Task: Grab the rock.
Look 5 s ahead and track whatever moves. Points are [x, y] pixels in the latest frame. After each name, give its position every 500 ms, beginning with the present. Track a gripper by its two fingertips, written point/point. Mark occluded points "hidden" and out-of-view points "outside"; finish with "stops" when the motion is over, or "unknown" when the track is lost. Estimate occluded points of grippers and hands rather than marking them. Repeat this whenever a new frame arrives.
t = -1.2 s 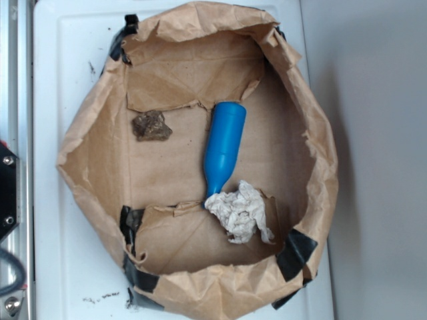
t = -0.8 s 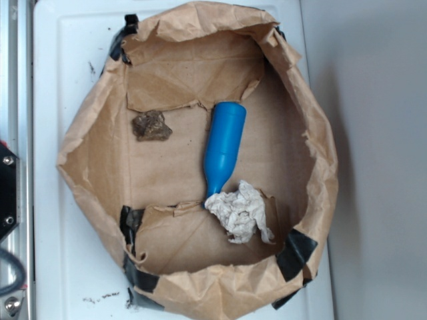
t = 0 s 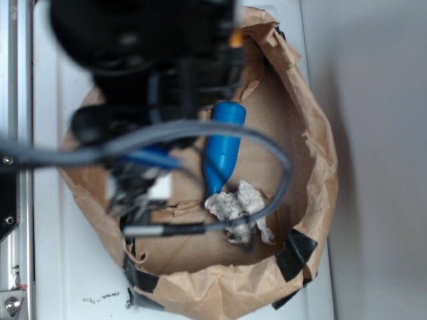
black robot gripper: [137, 183]/[148, 40] [163, 171]/[175, 36] [195, 155]/[206, 43] [139, 190]/[148, 71] [132, 206]/[143, 81] [148, 196]/[159, 80] [155, 192]/[163, 80] [135, 211]/[142, 86] [128, 196]/[139, 89] [144, 181]/[152, 104] [130, 165]/[134, 129]

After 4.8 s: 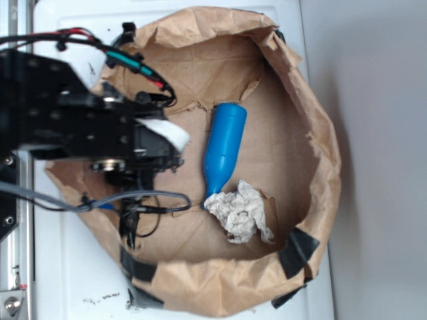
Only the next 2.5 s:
black robot gripper: [135, 167]/[139, 128] [120, 162]/[126, 127] [110, 158]/[118, 125] [118, 154]/[127, 121] [132, 149]/[140, 116] [145, 144]/[153, 112]

